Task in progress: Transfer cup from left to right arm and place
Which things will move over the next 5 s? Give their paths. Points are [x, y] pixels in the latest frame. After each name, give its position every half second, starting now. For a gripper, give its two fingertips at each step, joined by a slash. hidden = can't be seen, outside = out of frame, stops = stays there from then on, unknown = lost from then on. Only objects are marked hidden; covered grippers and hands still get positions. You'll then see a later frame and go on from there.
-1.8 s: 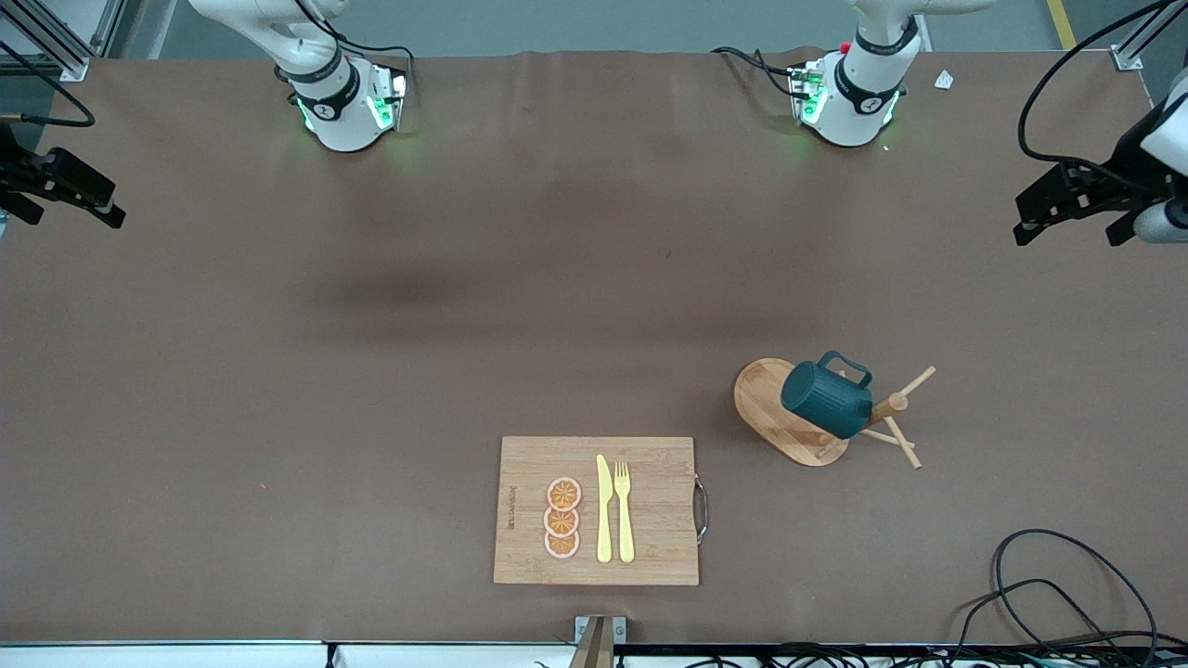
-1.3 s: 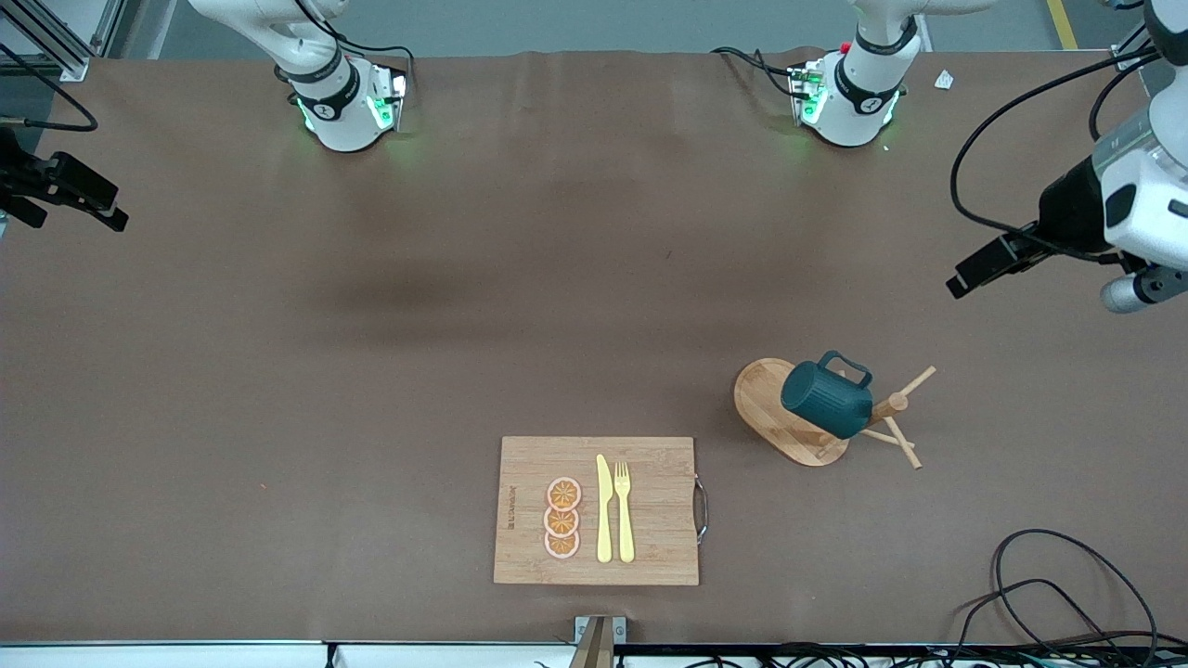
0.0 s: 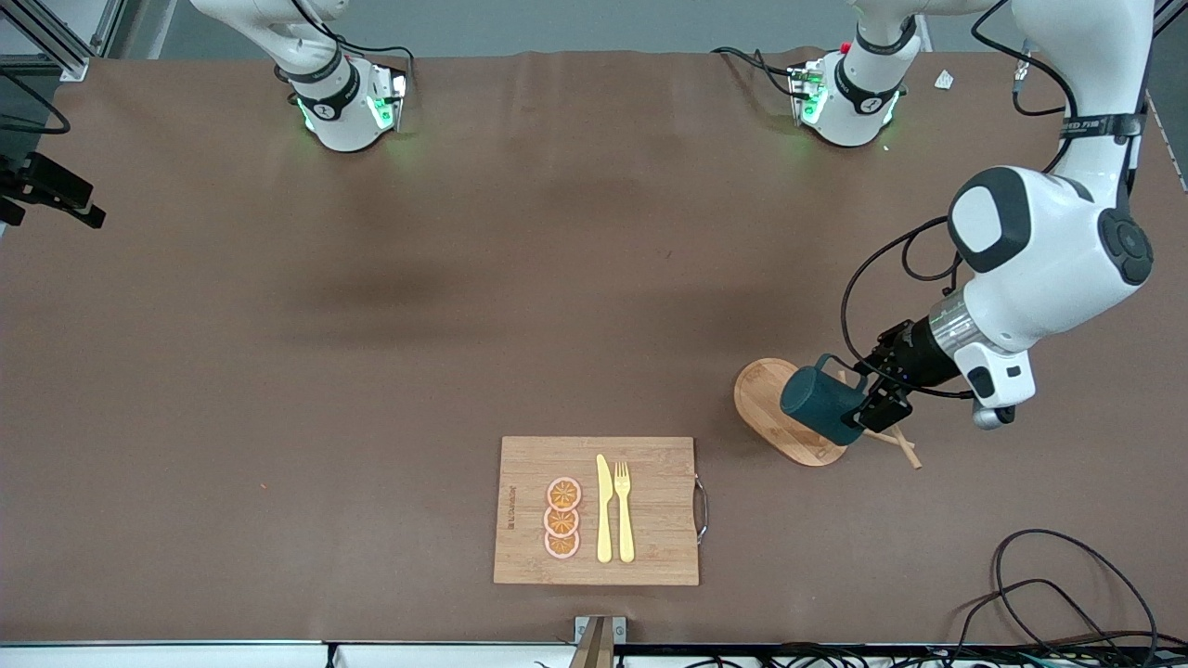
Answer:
dark teal mug: [826, 399] [826, 399] [826, 400] [812, 396] [776, 384] [709, 342] [605, 289] [561, 286] [544, 288] [527, 289] [532, 291]
robot's left gripper: [848, 422]/[859, 374] [829, 432]/[840, 385] [820, 437]/[832, 390] [816, 437]/[826, 396] [773, 420]/[783, 377] [703, 372]/[722, 333] [585, 307]/[621, 281] [525, 289]/[570, 277] [501, 280]/[547, 279] [502, 294]/[545, 298] [510, 298]/[551, 301]

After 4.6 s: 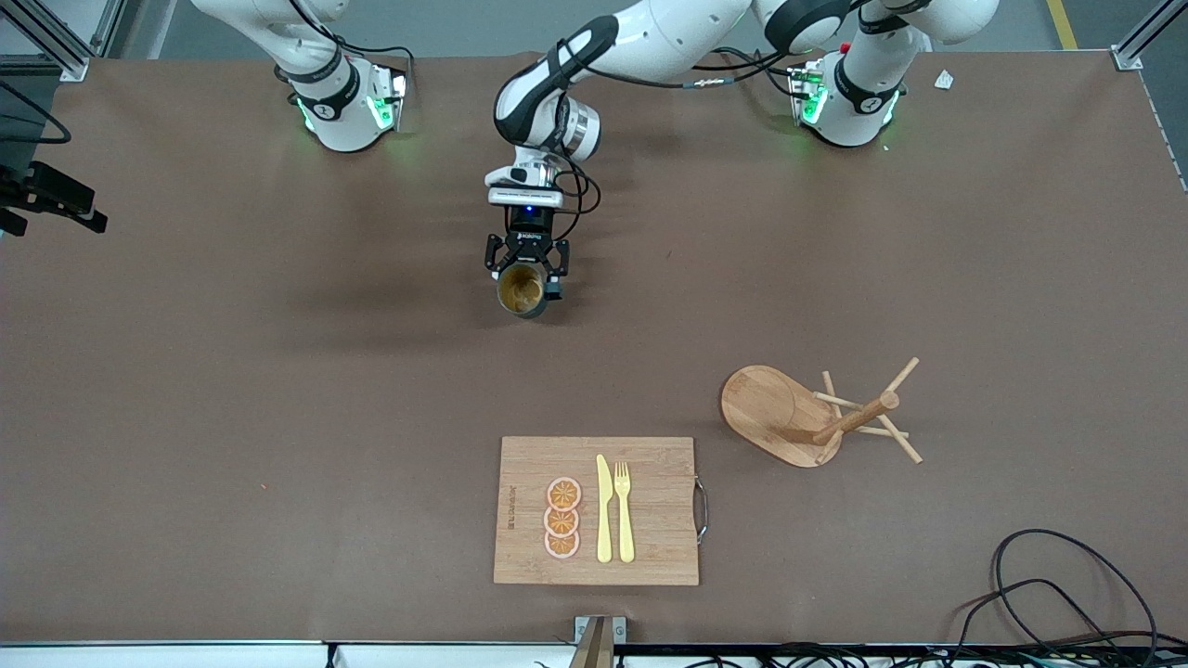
robot's left gripper: [502, 296]/[545, 300] [511, 297]/[552, 300] [509, 287]/[556, 287] [509, 257]/[555, 245] [503, 239]/[557, 225] [585, 281]/[649, 269] [625, 305]/[689, 302] [688, 326]/[755, 330] [787, 335]/[858, 348] [899, 313]/[978, 335] [1018, 268]/[1107, 290]
robot's right gripper: [27, 229]/[101, 226] [28, 230]/[102, 227] [28, 230]/[102, 227] [39, 232]/[113, 227] [55, 233]/[127, 227] [135, 226]/[199, 223] [223, 216]/[285, 219] [314, 210]/[372, 218] [422, 213]/[473, 224] [466, 230]/[513, 244] [475, 243]/[519, 261]

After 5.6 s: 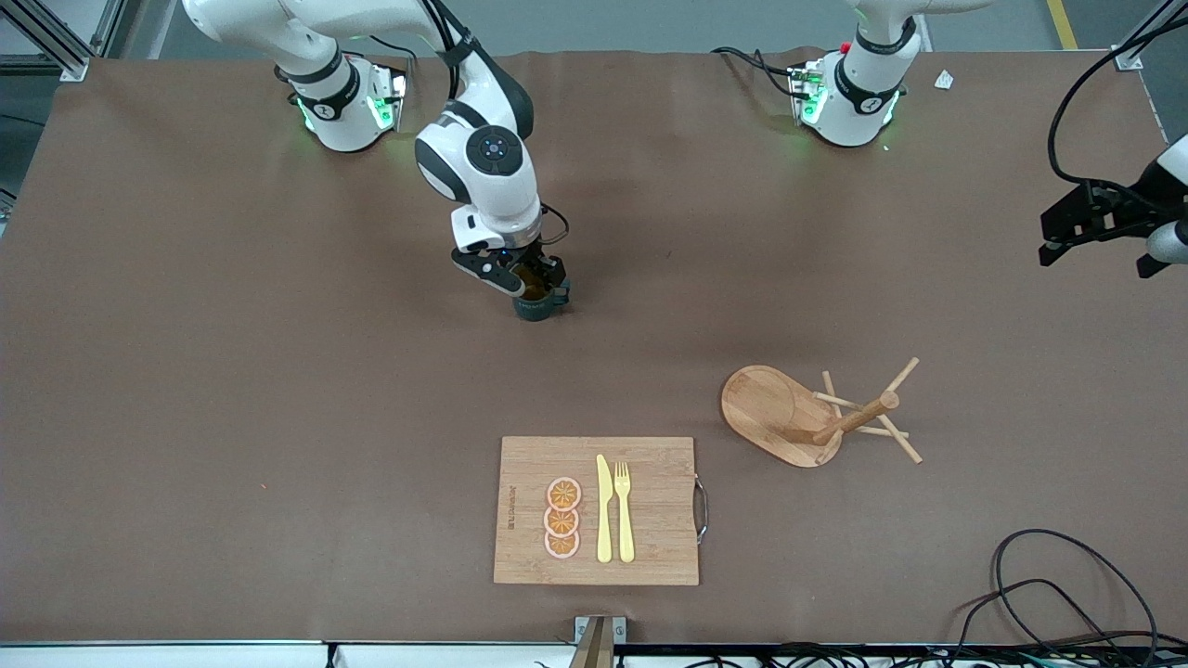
dark teal mug: [537, 289] [540, 290] [544, 291] [539, 292] [480, 295] [421, 297] [357, 303] [299, 307] [290, 302] stops
robot's left gripper: [1046, 260]/[1138, 272] [1021, 258]/[1106, 269] [1024, 257]/[1108, 267] [1007, 245]/[1094, 253] [1031, 251]/[1114, 255] [1024, 257]/[1103, 258] [1024, 260]/[1103, 260] [1026, 261]/[1105, 261] [1020, 265]/[1099, 265] [1024, 268]/[1103, 268] [1050, 265]/[1134, 265]
robot's right gripper: [505, 265]/[547, 286] [505, 272]/[543, 291] [517, 282]/[532, 289] [524, 285]/[526, 286] [483, 287]/[485, 288] [395, 290]/[397, 291] [329, 308]/[332, 308] [267, 309]/[269, 309] [260, 306]/[262, 306] stops

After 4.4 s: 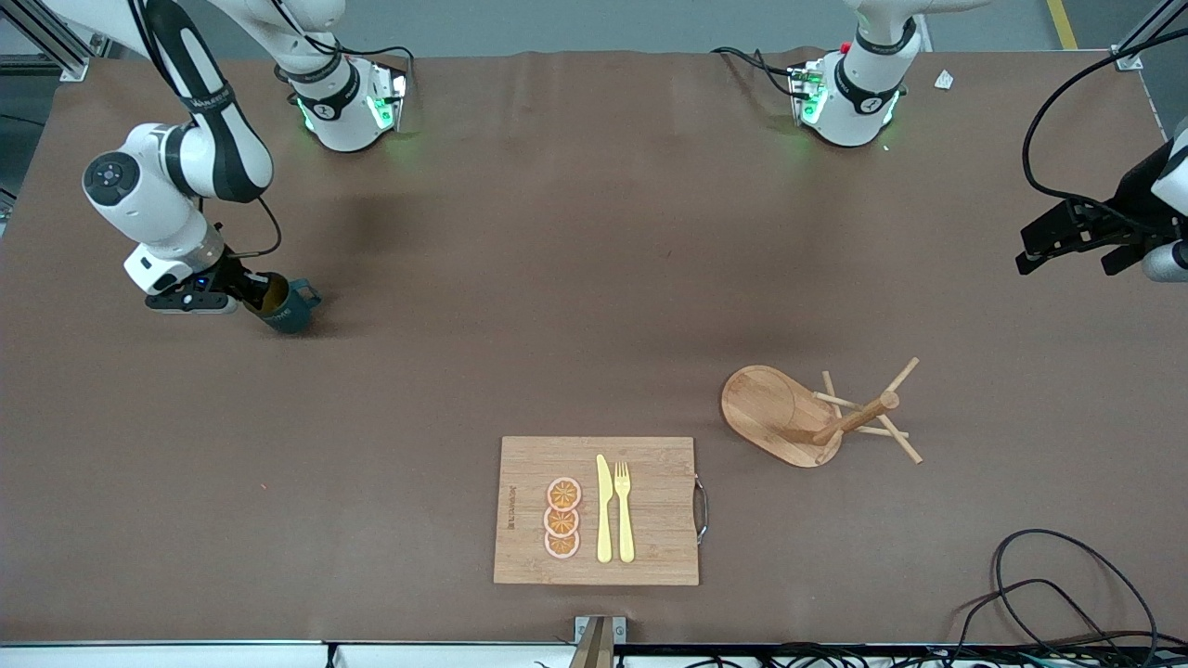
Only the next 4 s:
robot's left gripper: [1023, 268]/[1102, 268] [1044, 267]/[1127, 266] stops
robot's right gripper: [252, 304]/[255, 304] [255, 302]/[259, 302] [237, 299]/[267, 299] [238, 283]/[282, 285] [238, 275]/[282, 272] [188, 273]/[238, 267] [92, 249]/[155, 246] [68, 242]/[141, 246] [35, 222]/[113, 227]

